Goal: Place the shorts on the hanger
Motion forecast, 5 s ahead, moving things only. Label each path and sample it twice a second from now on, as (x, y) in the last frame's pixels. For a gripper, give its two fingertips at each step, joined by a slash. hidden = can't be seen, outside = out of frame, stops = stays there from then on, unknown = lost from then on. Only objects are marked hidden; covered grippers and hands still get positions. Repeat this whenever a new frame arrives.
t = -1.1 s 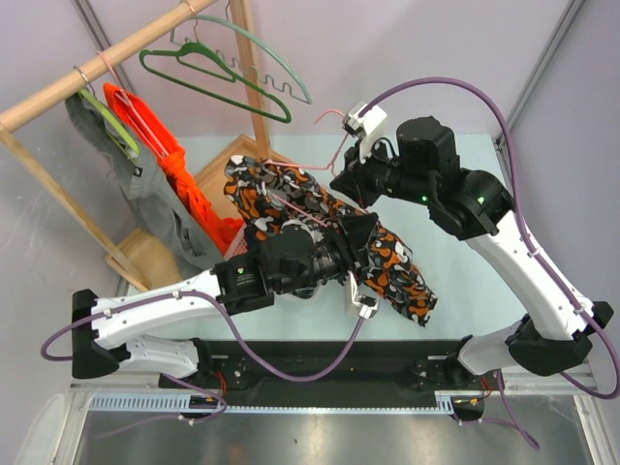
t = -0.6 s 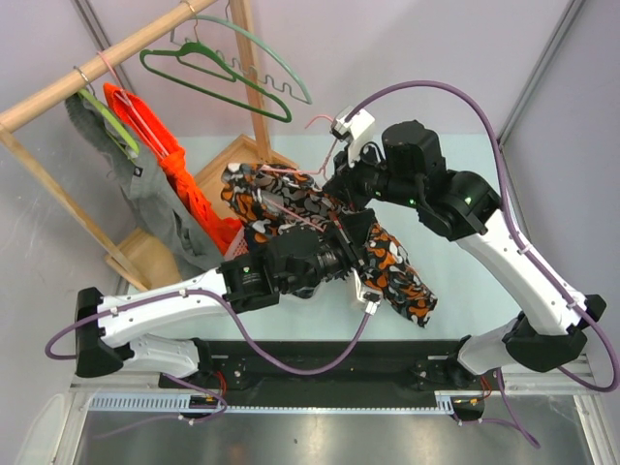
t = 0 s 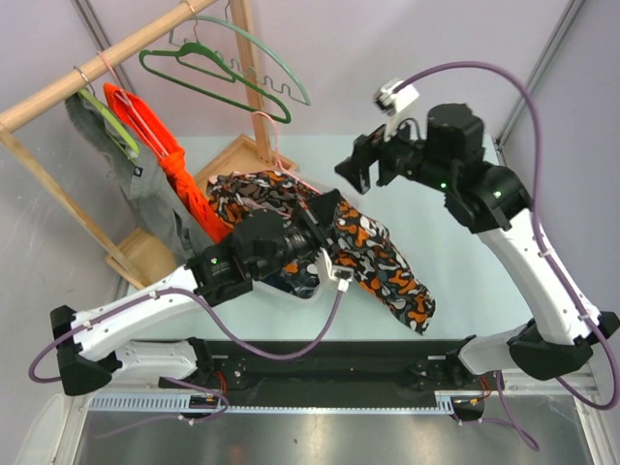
orange camouflage shorts: (325, 237) (307, 203) (277, 163) (267, 166) (262, 167) (259, 168) (254, 165) (251, 162) (246, 159) (222, 144) (208, 135)
pink wire hanger: (283, 178) (234, 105) (197, 60) (185, 66) (191, 76) (194, 81) (193, 82) (192, 82) (191, 82) (183, 80) (178, 78)
robot's left gripper: (338, 194)/(338, 194) (306, 123)/(306, 123) (261, 59)/(261, 59) (245, 70)/(245, 70) (243, 89)/(240, 115) (268, 154)/(259, 189) (342, 194)/(322, 224) (328, 212)/(309, 235) (312, 208)/(297, 226) (261, 195)/(261, 195) (215, 173)/(213, 175)
robot's right gripper: (336, 168)/(361, 147) (379, 124)/(416, 105) (384, 123)/(420, 105) (384, 127)/(419, 109) (383, 131)/(418, 112) (381, 139)/(415, 121) (392, 143)/(427, 127) (396, 144)/(432, 129) (396, 146)/(430, 131) stops

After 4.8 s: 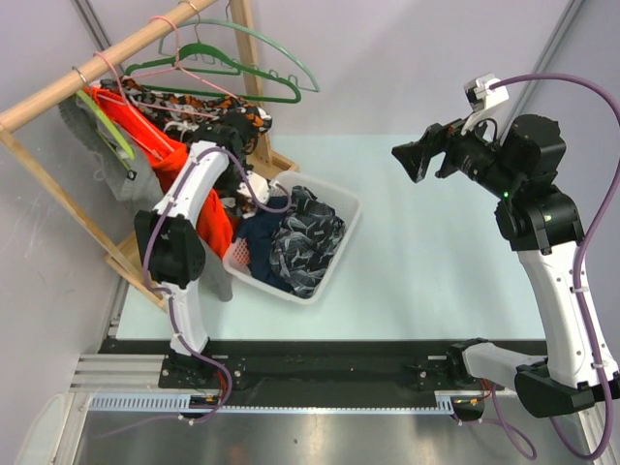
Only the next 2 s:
robot's left gripper: (218, 180)/(218, 180) (228, 165)/(216, 188) (256, 166)/(247, 199) (300, 155)/(313, 191) (283, 198)/(302, 226)
robot's right gripper: (395, 148)/(430, 132) (394, 149)/(428, 134) (391, 162)/(423, 147) (391, 186)/(421, 172) (391, 217)/(419, 206)

